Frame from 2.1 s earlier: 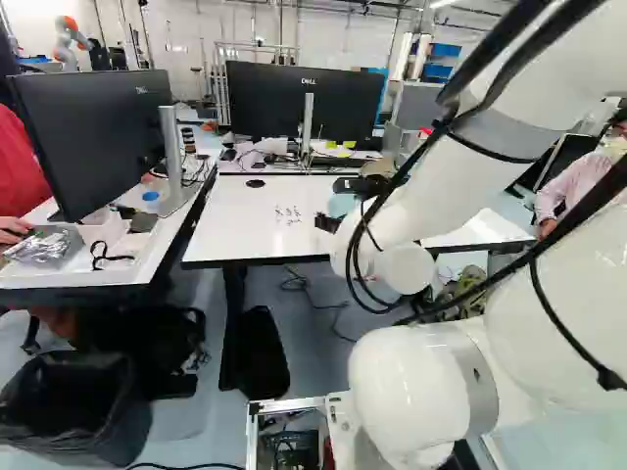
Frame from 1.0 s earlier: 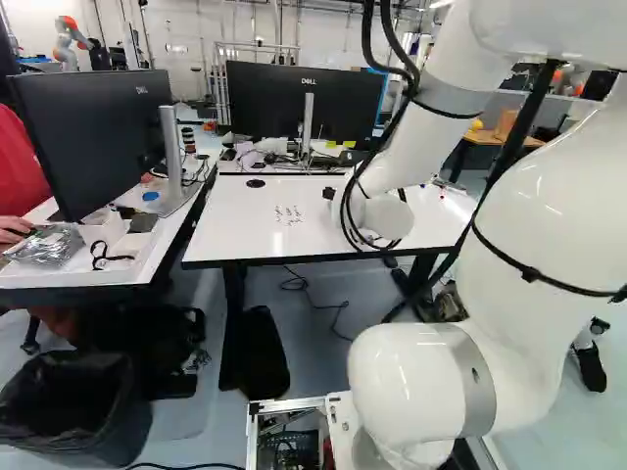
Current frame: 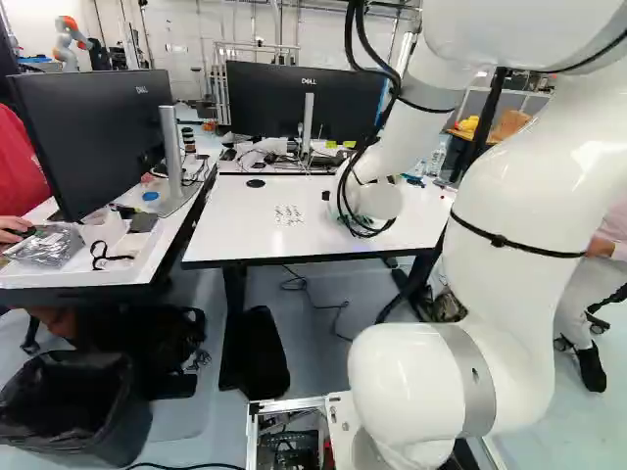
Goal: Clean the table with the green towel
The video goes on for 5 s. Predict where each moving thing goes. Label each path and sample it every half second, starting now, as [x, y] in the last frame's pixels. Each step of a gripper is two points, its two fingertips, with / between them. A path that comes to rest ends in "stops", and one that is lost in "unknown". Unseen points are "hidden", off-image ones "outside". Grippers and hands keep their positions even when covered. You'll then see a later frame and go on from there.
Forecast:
green towel: [351, 207] [351, 207] [351, 207] [351, 206] [351, 203] [351, 197] [350, 190] [350, 185] [354, 180] stops
robot's right gripper: [329, 196]/[364, 198] [328, 205]/[363, 206] [328, 210]/[363, 211] [340, 211]/[348, 211] [342, 206]/[348, 207] [343, 197]/[349, 197] [336, 188]/[342, 188] [338, 185]/[343, 185] [342, 179]/[347, 180] [345, 174]/[350, 175] [341, 173]/[346, 173]

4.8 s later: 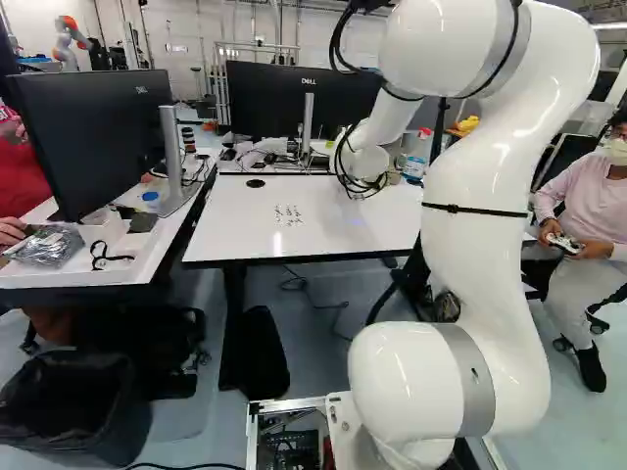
robot's right gripper: [343, 172]/[348, 172] [341, 177]/[345, 178] [340, 185]/[344, 186] [339, 187]/[344, 187] [339, 189]/[344, 189] [346, 187]/[350, 187] [351, 183]/[356, 184] [344, 180]/[348, 180] [339, 183]/[343, 183] [339, 188]/[344, 188] [345, 192]/[350, 192]

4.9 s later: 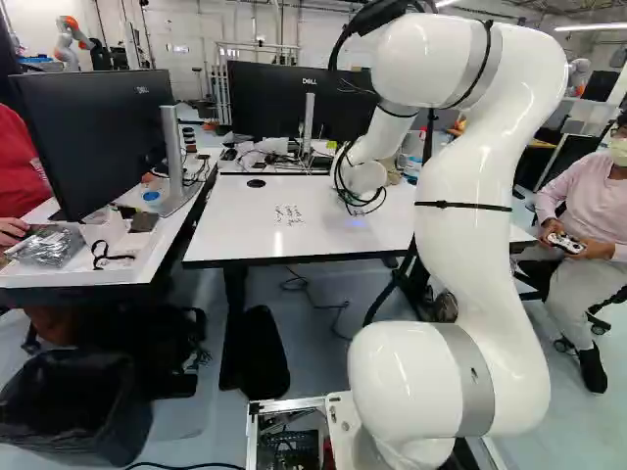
robot's right gripper: [343, 192]/[348, 192] [354, 191]/[359, 192] [363, 189]/[368, 190] [363, 185]/[368, 185] [353, 183]/[358, 183] [342, 183]/[347, 183] [335, 185]/[340, 186] [337, 190]/[342, 190] [342, 191]/[347, 191] [346, 185]/[351, 185] [355, 190]/[360, 190]

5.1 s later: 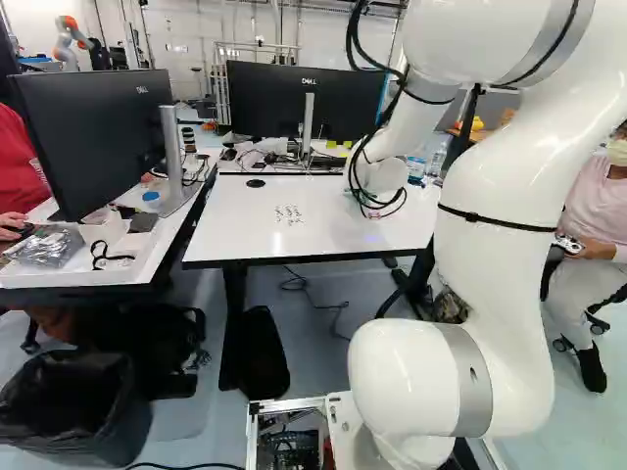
green towel: [366, 190] [373, 194] [375, 193] [370, 183] [363, 177] [353, 174] [348, 172] [347, 171] [344, 173] stops
robot's right gripper: [357, 191]/[362, 191] [367, 196]/[372, 197] [366, 192]/[372, 193] [361, 178]/[366, 179] [350, 172]/[355, 173] [339, 169]/[343, 169] [338, 166]/[343, 167] [337, 164]/[341, 164] [335, 167]/[340, 167] [334, 175]/[338, 175] [334, 175]/[338, 175]

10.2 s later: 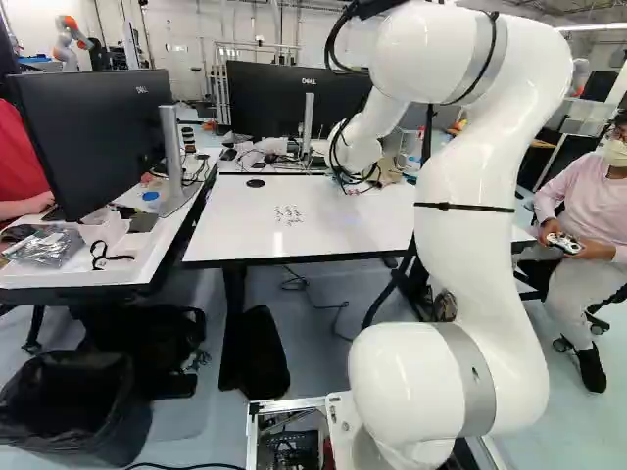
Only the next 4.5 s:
green towel: [345, 173] [356, 176] [368, 179] [375, 180] [372, 178] [363, 174] [350, 175] [337, 176] [322, 177] [311, 180]
robot's right gripper: [337, 174]/[342, 175] [349, 178]/[354, 178] [361, 182]/[366, 182] [370, 184]/[375, 185] [366, 179]/[371, 180] [355, 172]/[360, 172] [343, 173]/[348, 173] [330, 174]/[336, 174] [318, 176]/[323, 176] [306, 179]/[311, 179]

